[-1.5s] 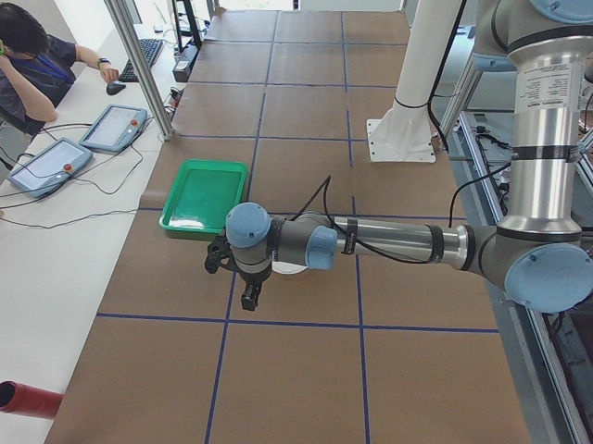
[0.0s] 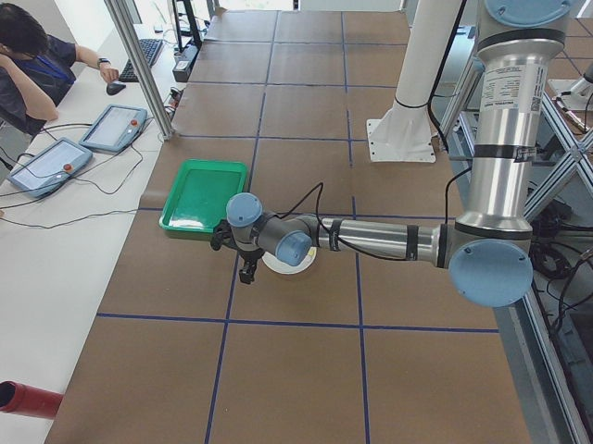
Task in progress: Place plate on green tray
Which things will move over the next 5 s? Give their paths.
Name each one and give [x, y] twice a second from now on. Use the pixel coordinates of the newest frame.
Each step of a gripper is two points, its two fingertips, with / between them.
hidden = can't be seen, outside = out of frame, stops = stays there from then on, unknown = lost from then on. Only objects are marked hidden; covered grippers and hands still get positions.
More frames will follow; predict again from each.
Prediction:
white round plate: [289, 250] [289, 250] [289, 250] [289, 250] [292, 227] [294, 199] [253, 188] [233, 190] [216, 193] [199, 197] [199, 197]
yellow plastic spoon: [292, 246] hidden hidden [292, 246] [295, 223] [297, 195] [256, 184] [235, 186] [216, 190] [198, 193] [197, 193]
robot gripper: [245, 283]/[248, 278] [254, 292]/[257, 286] [262, 289]/[265, 283] [271, 282]/[273, 277] [277, 252]/[279, 247] [279, 218]/[280, 213] [235, 204]/[236, 199] [214, 203]/[215, 198] [195, 203]/[197, 199] [177, 203]/[179, 199] [175, 205]/[177, 199]

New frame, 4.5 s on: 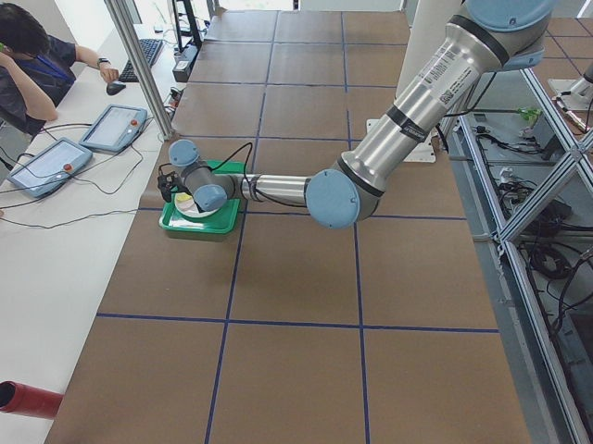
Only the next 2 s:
robot gripper: [177, 203]/[179, 199] [175, 206]/[177, 200] [177, 244]/[181, 239] [194, 279]/[198, 274] [217, 312]/[221, 307]

